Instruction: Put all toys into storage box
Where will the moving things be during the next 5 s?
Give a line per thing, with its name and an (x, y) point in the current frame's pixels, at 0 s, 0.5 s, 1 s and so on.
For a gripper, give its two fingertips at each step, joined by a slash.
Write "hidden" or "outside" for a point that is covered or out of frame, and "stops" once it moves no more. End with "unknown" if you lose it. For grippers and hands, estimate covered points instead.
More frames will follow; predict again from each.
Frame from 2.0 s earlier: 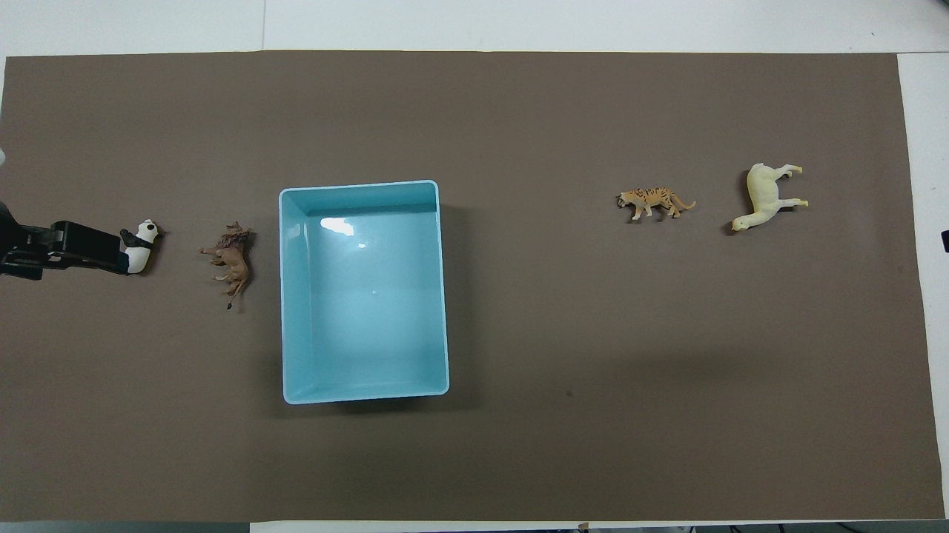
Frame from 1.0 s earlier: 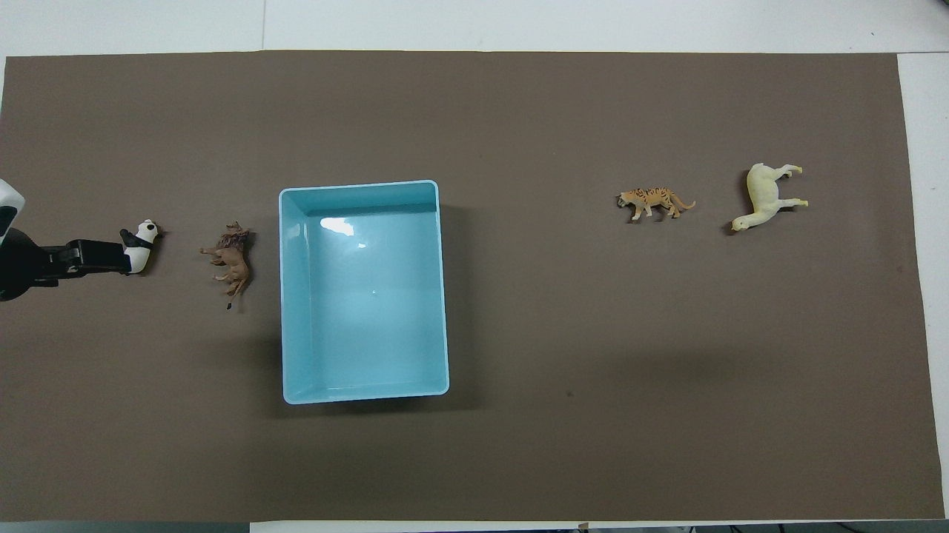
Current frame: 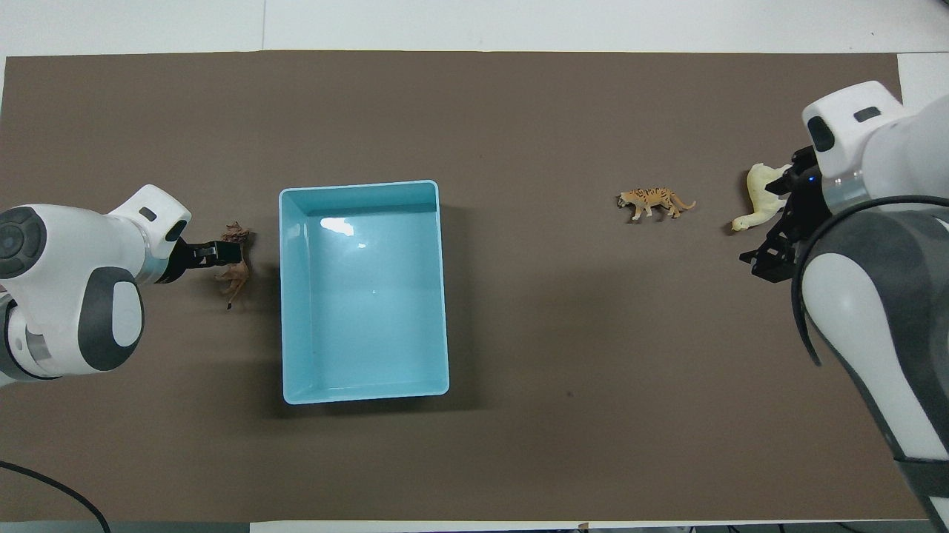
brown toy lion: (231, 262) (231, 262) (231, 262) (218, 249) (235, 229) (347, 263) (391, 278) (393, 278) (393, 278) (393, 278) hidden
orange toy tiger: (654, 203) (654, 203) (654, 203) (654, 203) (654, 203) (654, 203) (652, 206) (645, 205) (585, 190) (472, 203) hidden
robot's left gripper: (233, 250)/(181, 258) (246, 260)/(195, 267) (258, 264)/(219, 270) (244, 257)/(225, 260) (230, 225)/(207, 232) (354, 265)/(321, 277) (275, 241)/(213, 260) (124, 228)/(60, 234) (130, 243)/(72, 234) (151, 262)/(97, 252) (157, 265)/(106, 256)
robot's right gripper: (773, 192)/(749, 256) (688, 180)/(686, 239) (681, 164)/(686, 221) (657, 165)/(662, 218) (653, 178)/(662, 229) (649, 176)/(660, 226) (644, 191)/(649, 224) (640, 195)/(642, 212) (589, 186)/(584, 205) (495, 181)/(481, 197) (374, 262)/(356, 274)

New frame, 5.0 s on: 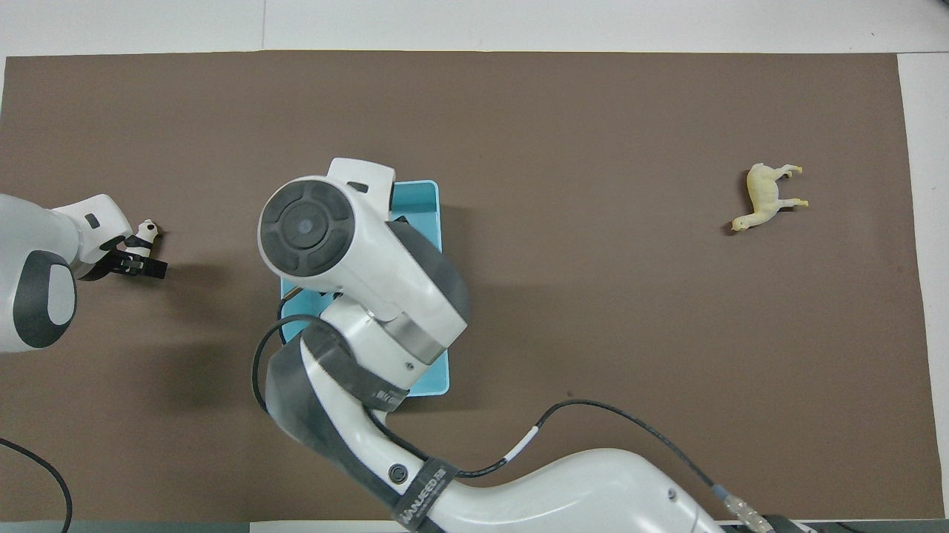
toy panda: (136, 247) (138, 246) (143, 228) (259, 237) (363, 290) (361, 291) (360, 292) (360, 292) (360, 292) (360, 292) hidden
cream toy horse: (768, 197) (768, 197) (768, 197) hidden (768, 197) (768, 197) (768, 196) (769, 193) (740, 185) (562, 191) hidden
robot's left gripper: (158, 265)/(106, 256) (149, 264)/(119, 259) (155, 246)/(122, 245) (286, 242)/(252, 252) (362, 260)/(308, 284) (278, 246)/(214, 271) (166, 270)/(88, 282) (155, 255)/(77, 263) (159, 261)/(79, 267) (145, 265)/(64, 270) (146, 264)/(65, 269)
robot's right gripper: (382, 254)/(364, 265) (353, 291)/(319, 313) (432, 238)/(371, 266) (699, 145)/(630, 161) (876, 165)/(818, 185) (840, 190)/(787, 206) (809, 180)/(759, 194) (792, 185)/(750, 194) (748, 181)/(728, 187) (596, 165)/(570, 170) (395, 247)/(368, 253)

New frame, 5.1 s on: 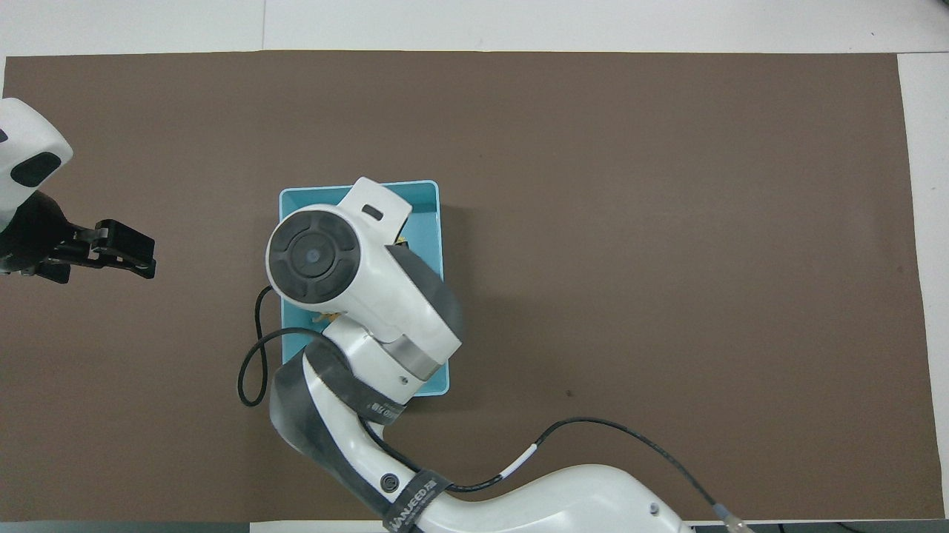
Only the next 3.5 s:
robot's left gripper: (147, 265)/(67, 269) (147, 243)/(66, 248) (150, 228)/(69, 232) stops
robot's right gripper: (375, 264)/(349, 271) (361, 287)/(318, 301) (423, 231)/(356, 240) (720, 116)/(642, 116) outside/(875, 164) outside/(897, 226) stops

